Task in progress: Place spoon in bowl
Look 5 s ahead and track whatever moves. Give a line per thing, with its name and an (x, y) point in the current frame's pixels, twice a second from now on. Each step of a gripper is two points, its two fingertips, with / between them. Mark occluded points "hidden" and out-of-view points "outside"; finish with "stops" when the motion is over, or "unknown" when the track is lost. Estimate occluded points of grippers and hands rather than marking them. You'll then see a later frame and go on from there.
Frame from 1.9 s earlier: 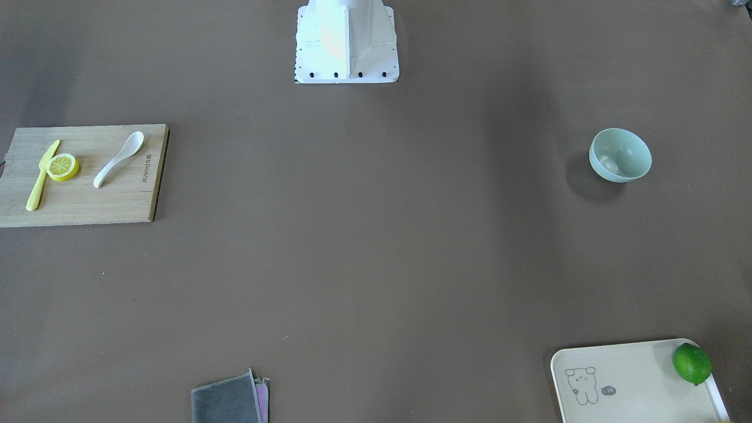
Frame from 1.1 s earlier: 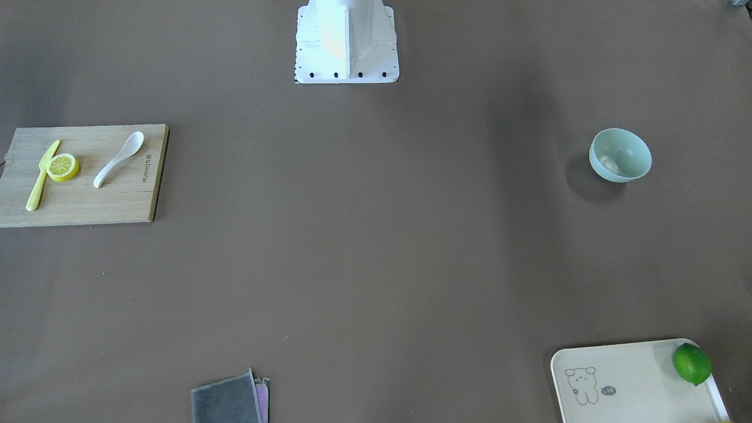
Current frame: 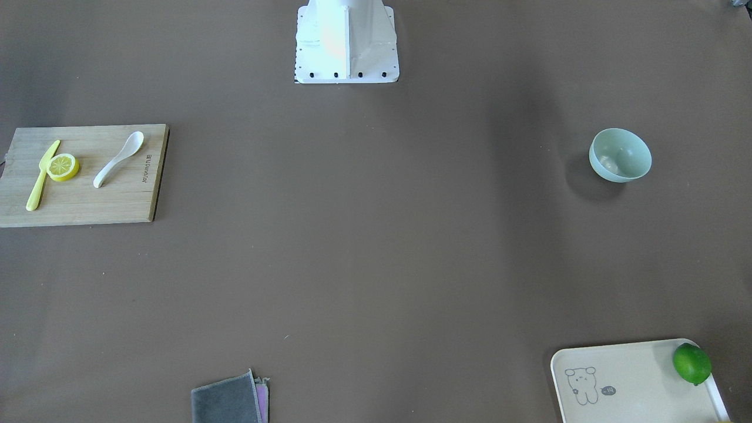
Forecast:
robot's left gripper: outside outside outside outside outside outside outside outside/(717, 148) (725, 173)/(691, 162) (674, 170)/(645, 158) (656, 167)/(627, 156)

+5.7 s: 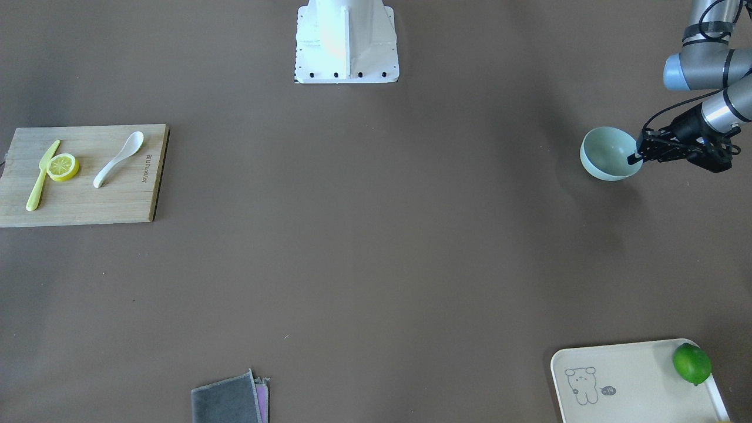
light green bowl: (611, 154) (551, 166) (492, 178) (432, 189) (381, 188) (362, 189) (359, 191) stops
robot's left gripper: (631, 163)/(626, 161) (609, 163)/(608, 163) (552, 176)/(551, 176) (455, 194)/(454, 194) (398, 192)/(396, 192) (386, 193)/(384, 193) (396, 191)/(377, 190) (445, 192)/(405, 188) (511, 210)/(468, 206) (531, 211)/(488, 208) (536, 210)/(493, 208)
robot's right gripper: outside outside outside (12, 159)/outside (44, 163)/outside (53, 163)/(9, 156) (56, 162)/(12, 155) (67, 161)/(22, 155) (95, 162)/(52, 151) (93, 163)/(56, 152) (105, 167)/(71, 152)

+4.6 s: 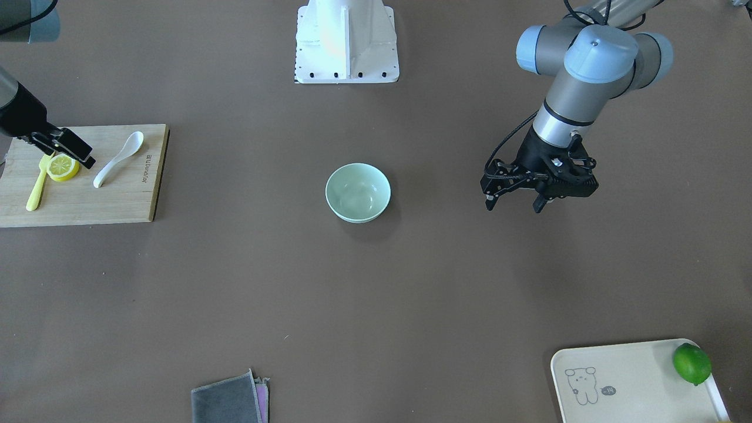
white spoon: (121, 156) (121, 156) (121, 156) (121, 156) (121, 156) (121, 156) (121, 156) (122, 153) (124, 148) (149, 149) (191, 157)
robot's left gripper: (532, 211)/(489, 208) (537, 210)/(494, 207) (539, 210)/(495, 208) (538, 210)/(495, 208) (538, 210)/(494, 208) (535, 210)/(492, 208) (533, 210)/(489, 207) (533, 210)/(489, 207) (535, 212)/(491, 209) (536, 214)/(492, 209) (553, 218)/(507, 211)
robot's right gripper: (92, 165)/(55, 153) (111, 167)/(77, 152) (125, 171)/(91, 156) (128, 174)/(94, 159) (133, 183)/(103, 169) (132, 183)/(106, 170) (127, 181)/(104, 169) (117, 174)/(104, 167) (117, 166)/(112, 164) (134, 159)/(128, 156) (187, 172)/(180, 169)

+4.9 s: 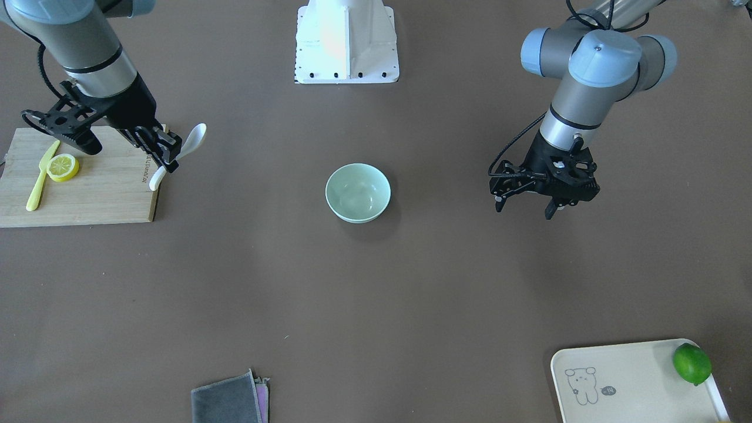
white spoon: (180, 154) (227, 166) (285, 183) (328, 196) (338, 198) (347, 200) (352, 202) stops
robot's left gripper: (544, 217)/(499, 209) (605, 221)/(558, 212) (638, 221)/(590, 211) (641, 223)/(592, 214) (641, 225)/(593, 215) (642, 225)/(594, 215) (642, 228)/(595, 218) (665, 226)/(616, 217) outside/(735, 190) outside outside
robot's right gripper: (173, 169)/(166, 166) (248, 188)/(240, 185) (314, 201)/(306, 199) (332, 207)/(324, 206) (343, 205)/(335, 204) (354, 206)/(346, 205) (369, 210)/(337, 207) (328, 196)/(281, 193) (203, 179)/(151, 181) (82, 169)/(26, 175) outside

